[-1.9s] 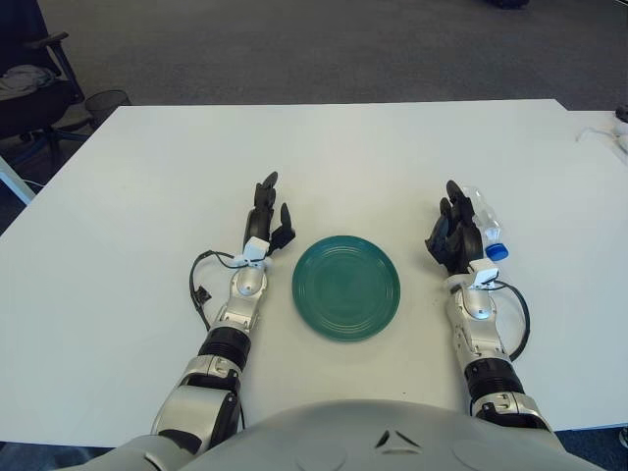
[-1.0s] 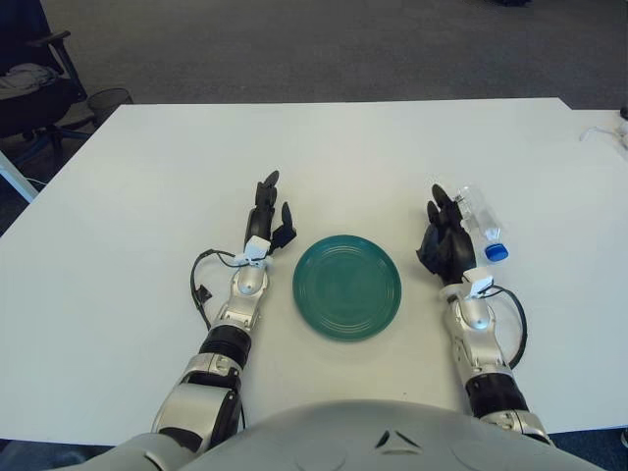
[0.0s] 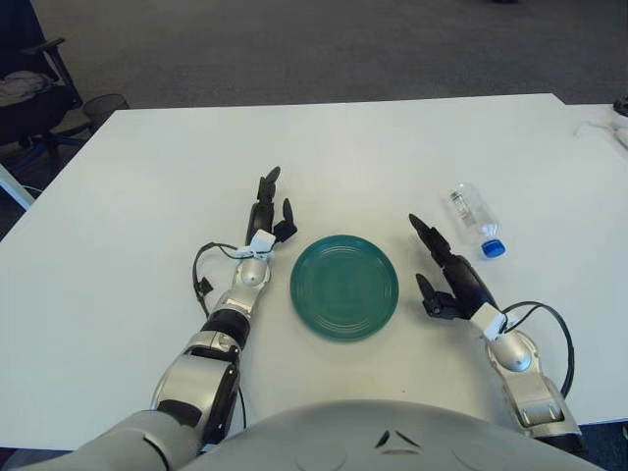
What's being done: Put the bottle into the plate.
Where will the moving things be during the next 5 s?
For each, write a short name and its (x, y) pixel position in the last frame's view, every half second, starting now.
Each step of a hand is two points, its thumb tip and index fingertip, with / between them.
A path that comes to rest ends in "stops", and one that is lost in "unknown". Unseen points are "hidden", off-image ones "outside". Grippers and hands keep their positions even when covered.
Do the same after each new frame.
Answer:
right robot hand: (417, 274)/(409, 214) (419, 268)/(410, 207) (452, 245)/(451, 181) (582, 142)/(614, 72) (589, 69)/(623, 27) (577, 45)/(614, 10) (534, 92)/(579, 35) (499, 150)/(540, 79) (493, 210)/(502, 145) (480, 212)/(479, 160) (467, 198)/(469, 158)

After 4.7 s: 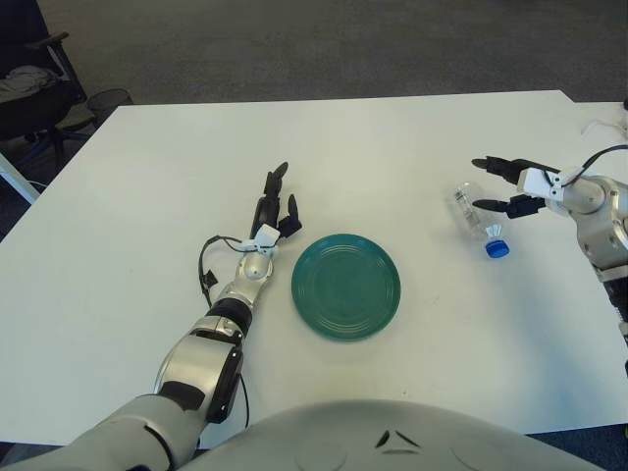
right robot hand: (472, 203)/(472, 162) (464, 194)/(468, 155) (455, 184)/(463, 148) (458, 181)/(469, 144) (468, 180)/(484, 146) (483, 190)/(500, 159) (477, 210)/(487, 183) (484, 225)/(487, 191) (487, 233)/(486, 192) (486, 231)/(487, 189) (478, 223)/(489, 188)

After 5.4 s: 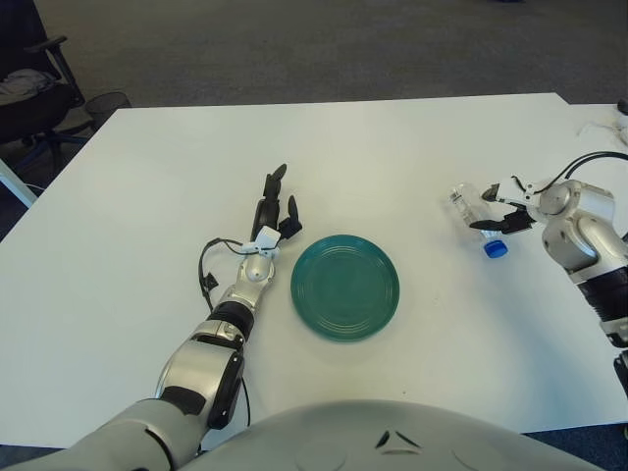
right robot hand: (469, 226)/(482, 197) (463, 224)/(479, 195) (458, 222)/(475, 193) (452, 220)/(472, 190) (453, 226)/(471, 194) (452, 231)/(469, 197) (450, 236)/(465, 200) (448, 234)/(463, 197) (449, 229)/(465, 192) stops

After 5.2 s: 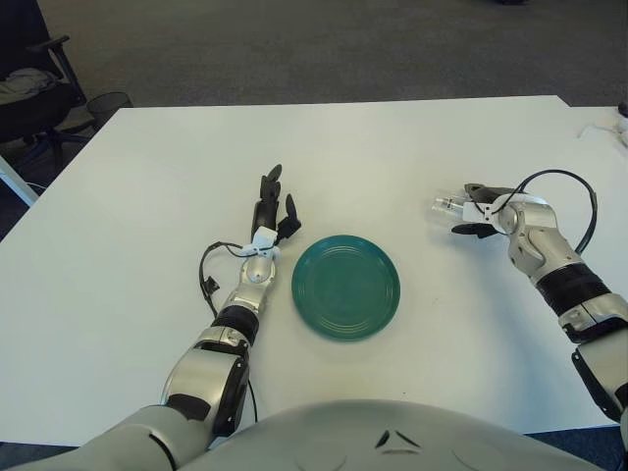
clear plastic bottle with blue cap: (472, 214) (473, 216) (475, 217) (479, 216) (484, 215) (488, 216) (483, 212) (458, 187) (431, 163) (395, 137) (336, 218)
right robot hand: (451, 231)/(464, 188) (459, 238)/(466, 192) (464, 241)/(469, 195) (468, 239)/(473, 197) (473, 236)/(476, 199) (476, 236)/(479, 200) (473, 232)/(476, 195) (452, 211)/(456, 168) (428, 190)/(431, 141) (394, 170)/(389, 110) (347, 240)/(322, 196)

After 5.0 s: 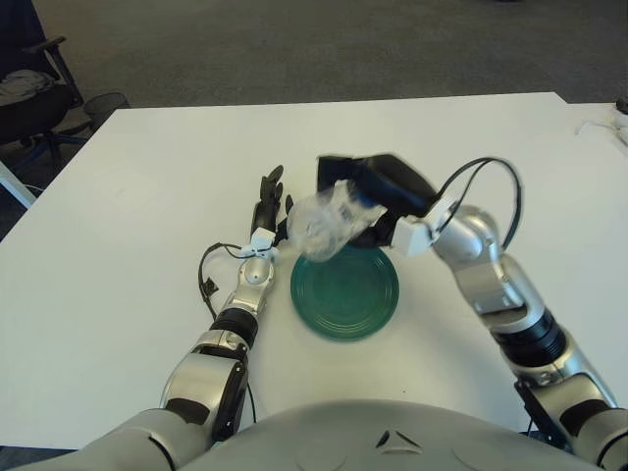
clear plastic bottle with blue cap: (336, 218) (332, 251) (335, 259) (335, 256) (336, 251) (332, 261) (331, 260) (330, 259) (329, 259) (330, 263) (331, 267)
right robot hand: (347, 240)/(322, 196) (345, 265)/(319, 228) (348, 273)/(325, 239) (348, 271)/(326, 235) (348, 266)/(325, 225) (350, 272)/(315, 214) (354, 266)/(317, 203) (358, 261)/(319, 191) (367, 247)/(333, 178) (383, 219)/(365, 163) (399, 191)/(398, 148)

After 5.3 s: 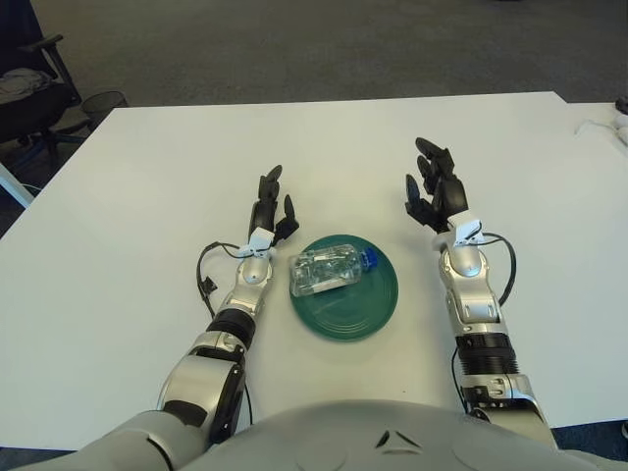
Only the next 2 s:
clear plastic bottle with blue cap: (332, 269) (335, 276) (338, 283) stops
right robot hand: (408, 175)/(417, 139) (406, 187)/(412, 153) (403, 198)/(406, 167) (407, 197)/(412, 168) (411, 192)/(418, 164)

